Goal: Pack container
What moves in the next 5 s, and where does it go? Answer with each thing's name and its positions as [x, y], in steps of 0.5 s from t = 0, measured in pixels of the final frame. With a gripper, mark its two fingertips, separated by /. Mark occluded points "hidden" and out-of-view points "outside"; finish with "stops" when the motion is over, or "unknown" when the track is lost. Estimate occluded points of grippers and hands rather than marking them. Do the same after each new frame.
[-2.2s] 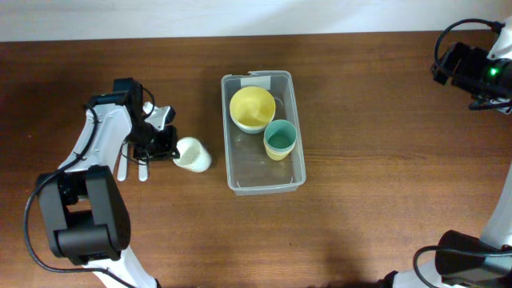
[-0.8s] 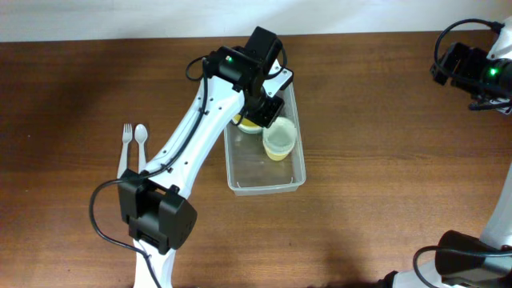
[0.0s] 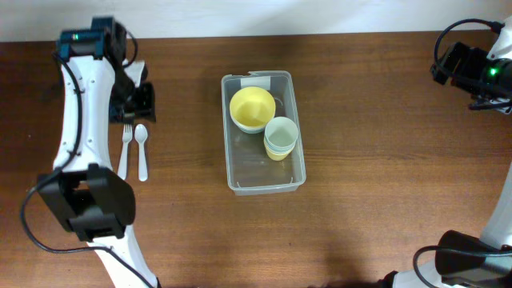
white plastic fork: [125, 152] [125, 152] [124, 152] [160, 145] [203, 135] [244, 129] [262, 162] [264, 173] stops
robot's left gripper: [136, 124]/[155, 121] [108, 153]/[128, 149] [110, 152]/[128, 150] [124, 152]/[127, 152] [118, 125]/[122, 125] [251, 126]/[252, 129] [267, 159]/[268, 162] [243, 148]/[248, 163] [126, 115]/[148, 114] [143, 142]/[155, 139] [133, 145]/[148, 143]

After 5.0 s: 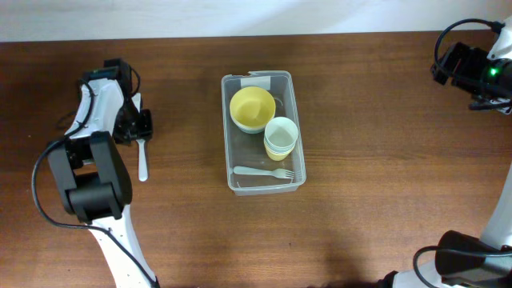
white plastic spoon: [142, 152] [147, 150] [160, 143] [184, 107] [229, 132] [264, 158] [266, 180] stops
robot's left gripper: [133, 143]/[148, 141] [148, 147]/[150, 147] [161, 139]/[162, 138] [188, 98]/[190, 98] [255, 119]/[255, 119] [275, 151]/[275, 152] [272, 151]/[270, 178] [191, 79]/[224, 110] [91, 85]/[140, 86] stops
robot's right gripper: [433, 68]/[474, 87] [433, 68]/[474, 87] [433, 68]/[474, 87] [433, 68]/[474, 87] [433, 68]/[474, 87] [433, 68]/[474, 87] [433, 68]/[474, 87] [433, 68]/[474, 87] [433, 68]/[474, 87] [433, 68]/[474, 87] [461, 54]/outside

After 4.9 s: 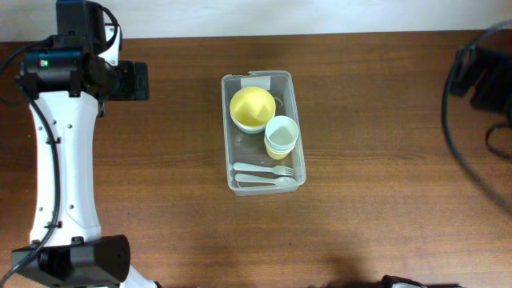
robot's left gripper: [91, 86]/[140, 86] [92, 86]/[140, 86] [92, 86]/[140, 86] [92, 86]/[140, 86] [92, 86]/[140, 86] [80, 91]/[131, 92] [83, 143]/[136, 139] [122, 197]/[166, 196] [127, 198]/[170, 197] stops
robot's right gripper: [458, 52]/outside [406, 144]/[460, 146] [380, 187]/[426, 188] [371, 194]/[413, 195] stops

